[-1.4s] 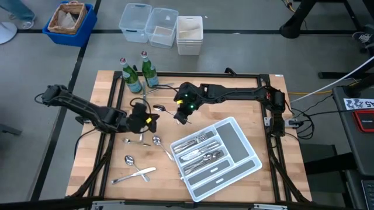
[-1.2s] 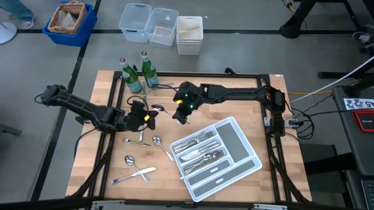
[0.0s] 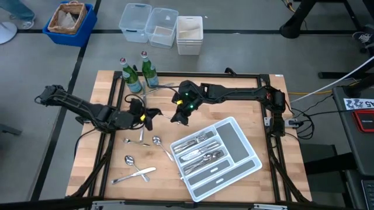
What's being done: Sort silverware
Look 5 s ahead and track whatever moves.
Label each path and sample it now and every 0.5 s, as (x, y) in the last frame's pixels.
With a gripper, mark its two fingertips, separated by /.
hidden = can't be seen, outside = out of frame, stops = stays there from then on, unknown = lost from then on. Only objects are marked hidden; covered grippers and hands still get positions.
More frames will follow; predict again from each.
large silver spoon: (168, 118) (169, 124) (171, 130) (174, 136) (188, 146) (193, 152) (190, 157) stops
robot's left gripper: (159, 109)/(160, 110) (160, 110)/(160, 110) (162, 117)/(162, 117) (168, 124)/(168, 124) (187, 135)/(187, 135) (195, 144)/(195, 144) (193, 150)/(193, 150) (194, 151)/(194, 151) (194, 151)/(194, 152) (193, 155)/(193, 155) (195, 156)/(194, 156)
robot's right gripper: (170, 121)/(170, 121) (171, 121)/(171, 121) (173, 123)/(173, 121) (184, 107)/(184, 104) (197, 101)/(198, 98) (206, 107)/(208, 104) (208, 108)/(209, 105) (209, 122)/(211, 120) (218, 140)/(222, 137) (206, 162)/(210, 159) (195, 162)/(199, 159)

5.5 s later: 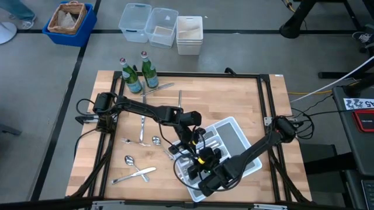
robot's left gripper: (195, 156)/(194, 157) (194, 157)/(194, 157) (196, 156)/(194, 157) (194, 150)/(192, 151) (193, 148)/(189, 151) (188, 149)/(187, 151) (189, 152)/(188, 152) (190, 154)/(190, 154) (194, 154)/(194, 154) stops
robot's right gripper: (191, 157)/(195, 154) (191, 155)/(192, 154) (191, 155)/(193, 154) (191, 155)/(192, 154) (191, 155)/(191, 155) (191, 155)/(191, 155) (190, 156)/(191, 155) (190, 158)/(191, 158) (191, 167)/(195, 164) (195, 170)/(200, 167) (205, 165)/(209, 161)

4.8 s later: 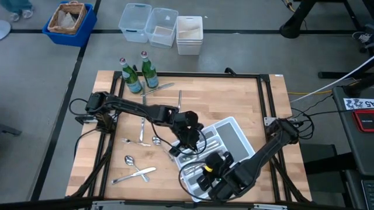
large silver spoon: (193, 160) (194, 159) (198, 159) (201, 160) stops
robot's left gripper: (197, 152)/(197, 152) (194, 152)/(194, 152) (201, 154)/(201, 154) (207, 157)/(206, 158) (208, 154)/(207, 155) (209, 149)/(208, 151) (204, 145)/(202, 149) (179, 133)/(178, 136) (164, 121)/(165, 124) (152, 100)/(155, 102) (143, 96)/(146, 96)
robot's right gripper: (201, 167)/(206, 163) (206, 164)/(210, 159) (204, 159)/(209, 154) (204, 159)/(209, 154) (204, 159)/(209, 154) (204, 159)/(209, 154) (204, 158)/(208, 153) (204, 146)/(208, 141) (202, 122)/(205, 116) (206, 93)/(209, 88) (212, 80)/(215, 75)

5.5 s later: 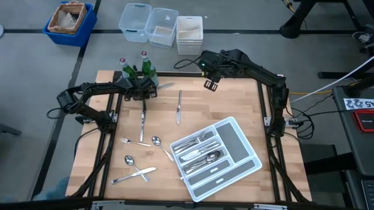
silver table knife: (144, 97) (144, 97) (145, 97) (145, 97) (145, 97) (146, 99) (148, 104) (152, 107) (160, 110) (172, 110) (182, 116)
robot's left gripper: (143, 96)/(146, 96) (140, 95)/(143, 95) (142, 93)/(145, 92) (143, 94)/(147, 93) (143, 96)/(146, 96) (145, 100)/(146, 100) (147, 106)/(148, 106) (152, 107)/(153, 107) (159, 111)/(160, 111) (174, 109)/(175, 109) (185, 113)/(185, 113)
robot's right gripper: (212, 75)/(215, 69) (205, 86)/(207, 80) (196, 104)/(197, 99) (192, 107)/(193, 103) (193, 108)/(194, 104) (193, 108)/(195, 104) (193, 108)/(195, 104) (193, 108)/(195, 104) (193, 108)/(195, 104) (197, 107)/(198, 103) (202, 93)/(204, 89)

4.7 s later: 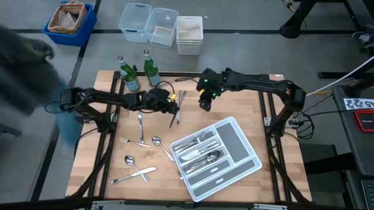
silver table knife: (178, 110) (185, 120) (191, 134) (195, 147) (196, 151) stops
robot's left gripper: (178, 109)/(179, 109) (186, 120)/(187, 121) (192, 135)/(192, 136) (201, 149)/(201, 150) (196, 149)/(196, 151) (195, 149)/(196, 151) (195, 149)/(196, 153) (184, 139)/(185, 143) (169, 124)/(171, 128) (168, 121)/(171, 125) (160, 116)/(163, 119)
robot's right gripper: (198, 102)/(200, 98) (202, 92)/(204, 88) (202, 95)/(204, 91) (202, 97)/(204, 93) (201, 99)/(203, 95) (201, 99)/(203, 95) (201, 99)/(203, 95) (197, 102)/(197, 96) (183, 106)/(181, 101) (181, 104)/(182, 99) (178, 102)/(182, 102)

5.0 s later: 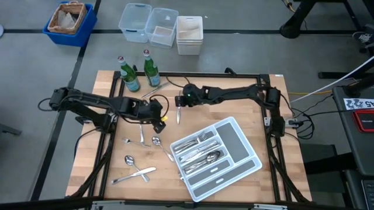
silver table knife: (179, 107) (179, 107) (179, 107) (179, 107) (179, 107) (180, 107) (181, 107) (177, 109) (174, 111) (167, 113) (166, 113)
robot's left gripper: (160, 116)/(163, 119) (158, 114)/(160, 118) (164, 105)/(167, 108) (177, 102)/(180, 104) (177, 102)/(181, 103) (181, 104)/(185, 105) (183, 107)/(186, 108) (180, 112)/(183, 114) (173, 117)/(176, 119) (163, 118)/(166, 120) (164, 111)/(167, 114)
robot's right gripper: (178, 102)/(182, 102) (178, 102)/(182, 103) (178, 101)/(183, 100) (202, 91)/(207, 90) (203, 82)/(208, 80) (203, 82)/(208, 79) (203, 82)/(208, 79) (203, 82)/(208, 80) (204, 85)/(209, 82) (215, 81)/(219, 77) (238, 96)/(242, 93)

